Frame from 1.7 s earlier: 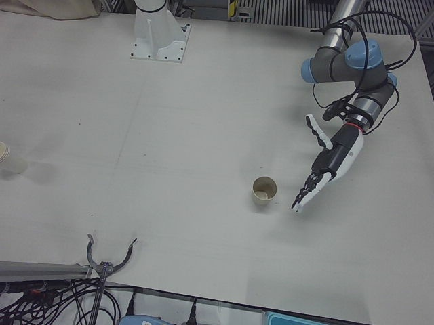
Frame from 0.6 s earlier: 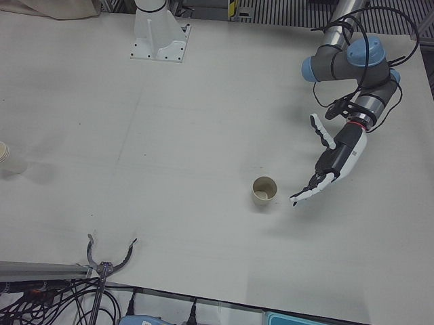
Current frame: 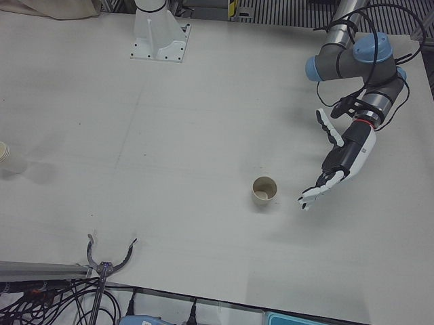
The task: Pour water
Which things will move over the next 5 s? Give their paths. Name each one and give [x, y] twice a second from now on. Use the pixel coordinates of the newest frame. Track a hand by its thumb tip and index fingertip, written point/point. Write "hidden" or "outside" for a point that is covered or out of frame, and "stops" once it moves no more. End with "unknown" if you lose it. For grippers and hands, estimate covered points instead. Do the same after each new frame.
right robot hand: [319, 110]/[299, 200] [321, 112]/[301, 200] [323, 113]/[302, 201] [322, 108]/[301, 197] [321, 103]/[300, 191] [312, 112]/[304, 194] [302, 123]/[309, 197] [295, 135]/[310, 202] [293, 147]/[305, 212] [292, 160]/[299, 222] [284, 165]/[287, 224]

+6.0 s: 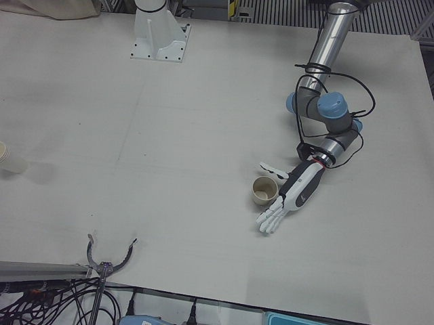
beige mug: [264, 190] [268, 187] [271, 184] [275, 180] [280, 174] [285, 169] [293, 166] [305, 166] [316, 161] [318, 155] [320, 149]
right robot hand: [261, 165]/[257, 221] [264, 167]/[258, 210] [267, 169]/[260, 199] [269, 171]/[262, 188] [271, 167]/[265, 182] [273, 163]/[269, 176] [280, 151]/[276, 174] [292, 142]/[288, 174] [300, 147]/[298, 171] [301, 144]/[300, 165] [303, 140]/[302, 159]

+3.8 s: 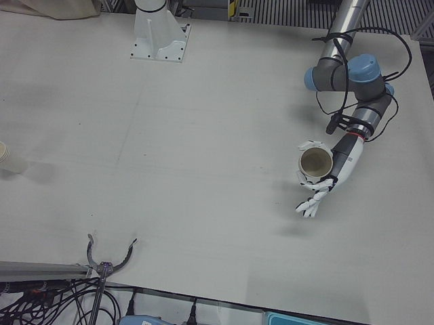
beige mug: [315, 163] [318, 157] [320, 151] [322, 145] [322, 144] [322, 144] [322, 145] [323, 146] [323, 148] stops
right robot hand: [299, 148]/[298, 173] [301, 145]/[300, 167] [302, 142]/[302, 161] [304, 138]/[304, 156] [304, 138]/[304, 155] [304, 138]/[304, 155] [304, 139]/[304, 155] [305, 140]/[305, 157] [305, 142]/[305, 158] stops

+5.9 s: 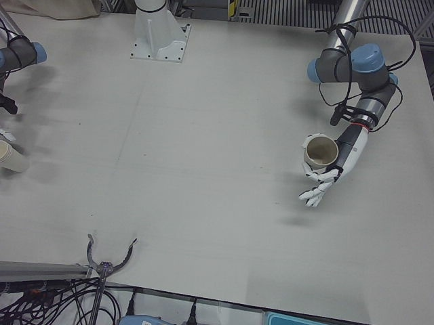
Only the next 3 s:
stack of white paper cups: [10, 156] [10, 156] [10, 156] [11, 154] [12, 153] [8, 150] [4, 148]
left robot hand: [15, 140]/[0, 177] [16, 142]/[0, 177] [18, 143]/[1, 176] [20, 142]/[7, 171] [20, 140]/[11, 167] [16, 139]/[6, 165] outside

